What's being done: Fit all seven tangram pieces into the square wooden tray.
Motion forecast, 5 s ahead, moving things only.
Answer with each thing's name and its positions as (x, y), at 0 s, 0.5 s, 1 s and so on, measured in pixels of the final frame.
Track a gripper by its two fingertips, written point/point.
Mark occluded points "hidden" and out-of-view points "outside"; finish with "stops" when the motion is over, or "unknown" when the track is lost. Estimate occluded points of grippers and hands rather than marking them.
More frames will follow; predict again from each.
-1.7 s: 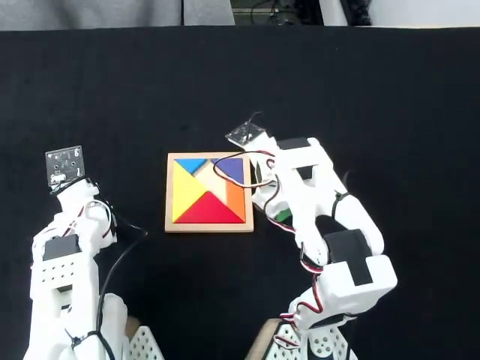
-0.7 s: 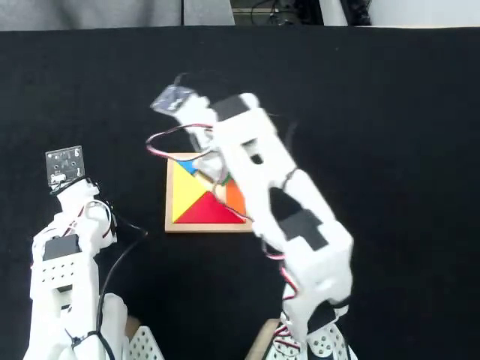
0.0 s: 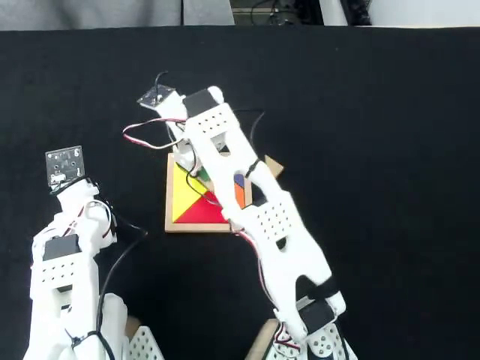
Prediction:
right gripper: (201, 178)/(219, 164) (201, 181)/(219, 167) (201, 184)/(219, 170) (198, 177)/(218, 163) (197, 175)/(217, 162) (198, 171)/(218, 159) (203, 166)/(221, 156) (215, 176)/(230, 166) (221, 194)/(235, 183) (218, 189)/(232, 178) (216, 185)/(229, 175)

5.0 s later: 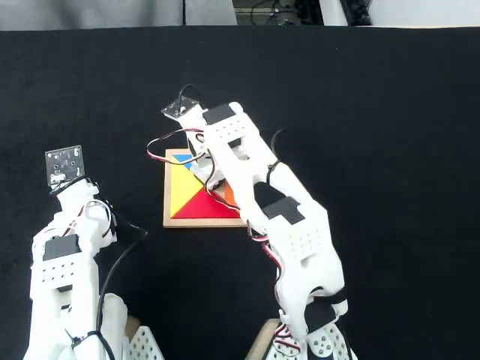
small tan triangle: hidden (272, 173) (272, 173) (272, 173) (273, 174) (278, 175) (288, 175) (294, 175) (294, 173) stops
square wooden tray: (208, 187) (218, 186) stops
large yellow triangle: (183, 186) (194, 187) stops
large red triangle: (206, 206) (219, 205) stops
orange parallelogram: (233, 193) (244, 190) stops
right gripper: (216, 185)/(229, 175) (228, 183)/(241, 173) (247, 178)/(261, 170) (267, 173)/(283, 166) (266, 178)/(284, 170) (272, 180)/(289, 173) (287, 171)/(305, 166) (298, 161)/(317, 160) (291, 164)/(314, 167) (288, 164)/(312, 169) (286, 163)/(311, 168)

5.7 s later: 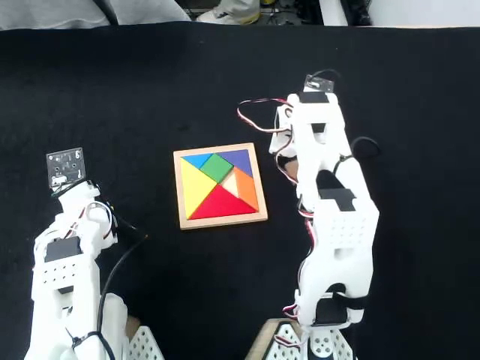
small tan triangle: (294, 169) (288, 173) (285, 173) (285, 173) (284, 174) (284, 174) (283, 172) (283, 171) (276, 170) (247, 175) (230, 178)
right gripper: (284, 161)/(309, 166) (284, 157)/(308, 163) (280, 164)/(303, 160) (276, 173)/(297, 163) (274, 175)/(293, 167) (275, 175)/(292, 167) (274, 174)/(291, 165) (274, 172)/(290, 164) (267, 172)/(284, 164) (236, 174)/(255, 171) (219, 177)/(238, 175)

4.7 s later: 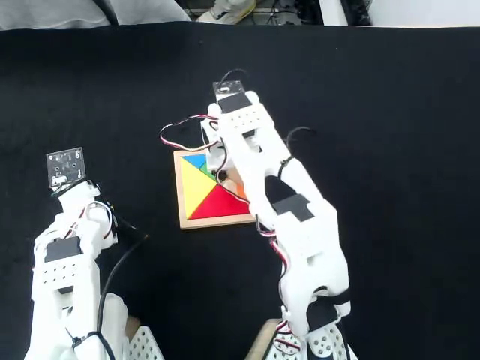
left gripper: (94, 225)/(103, 223) (94, 225)/(103, 223) (94, 225)/(103, 223) (94, 225)/(103, 223) (94, 225)/(103, 223) (94, 225)/(103, 223) (94, 223)/(103, 221) (83, 185)/(93, 183) (66, 123)/(77, 121) (53, 83)/(65, 82) (55, 132)/(68, 130)
right gripper: (224, 175)/(243, 174) (217, 178)/(236, 175) (217, 180)/(236, 176) (216, 180)/(237, 176) (221, 174)/(245, 167) (249, 157)/(272, 149) (265, 183)/(287, 177) (292, 172)/(311, 167) (326, 137)/(341, 133) (353, 115)/(366, 113) (351, 148)/(375, 145)

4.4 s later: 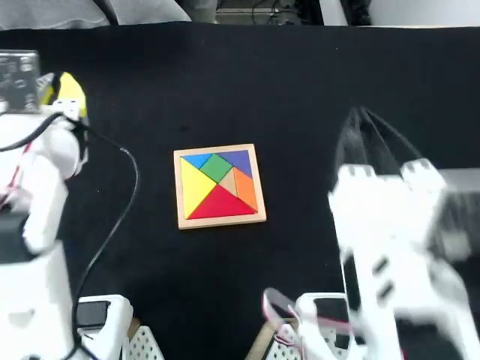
left gripper: (53, 74)/(65, 72) (55, 122)/(68, 120) (57, 171)/(71, 169) (79, 147)/(90, 145) (99, 155)/(109, 153) (111, 191)/(121, 191) (121, 234)/(132, 235) (117, 237)/(127, 237) stops
right gripper: (354, 109)/(365, 106) (351, 142)/(373, 139) (349, 175)/(382, 171) (329, 150)/(360, 146) (309, 157)/(334, 154) (300, 185)/(326, 183) (296, 223)/(321, 220) (296, 223)/(321, 220) (292, 239)/(317, 234) stops

